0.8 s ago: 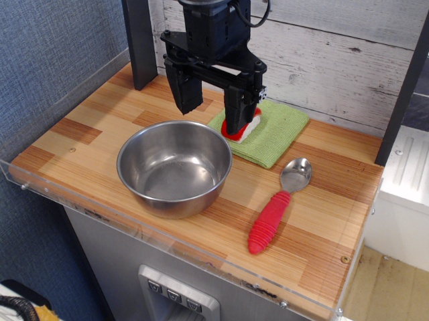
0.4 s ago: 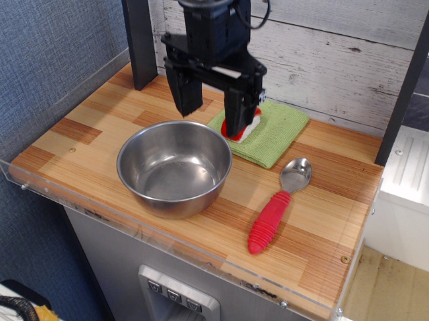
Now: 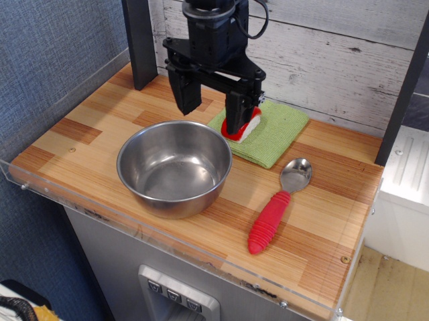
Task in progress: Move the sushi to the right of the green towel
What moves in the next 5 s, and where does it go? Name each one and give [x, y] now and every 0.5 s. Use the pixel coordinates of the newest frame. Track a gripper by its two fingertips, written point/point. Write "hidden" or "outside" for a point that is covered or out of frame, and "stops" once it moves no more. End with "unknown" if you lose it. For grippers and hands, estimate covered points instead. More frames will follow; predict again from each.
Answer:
red and white sushi: [241, 123] [241, 123] [240, 123] [240, 123] [239, 123] [239, 126] [231, 119] [242, 106] [271, 102] [295, 112] [308, 131]
red-handled spoon: [279, 204] [279, 204] [279, 204] [279, 204] [279, 204] [279, 204] [279, 204] [279, 204] [279, 204] [279, 204] [273, 193]
black robot gripper: [190, 110]/[236, 130] [205, 106]/[247, 123] [213, 107]/[250, 121] [219, 109]/[250, 121] [225, 112]/[251, 121] [227, 115]/[250, 123] [219, 108]/[243, 116] [229, 96]/[255, 104] [258, 92]/[285, 101] [284, 100]/[312, 110] [297, 119]/[326, 129]

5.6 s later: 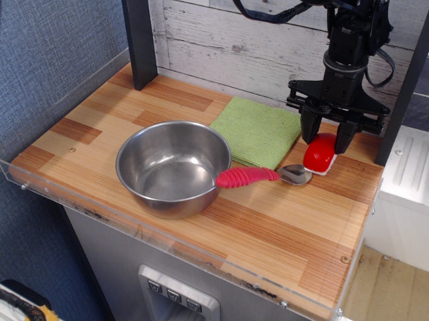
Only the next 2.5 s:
red and white sushi: [322, 154] [323, 152] [324, 144] [327, 144] stops
red-handled spoon: [263, 176] [268, 176] [306, 186] [296, 175] [294, 170] [290, 170]
black robot gripper: [310, 142]/[340, 152] [312, 140]/[342, 151] [311, 134]/[341, 144] [315, 133]/[345, 144] stops

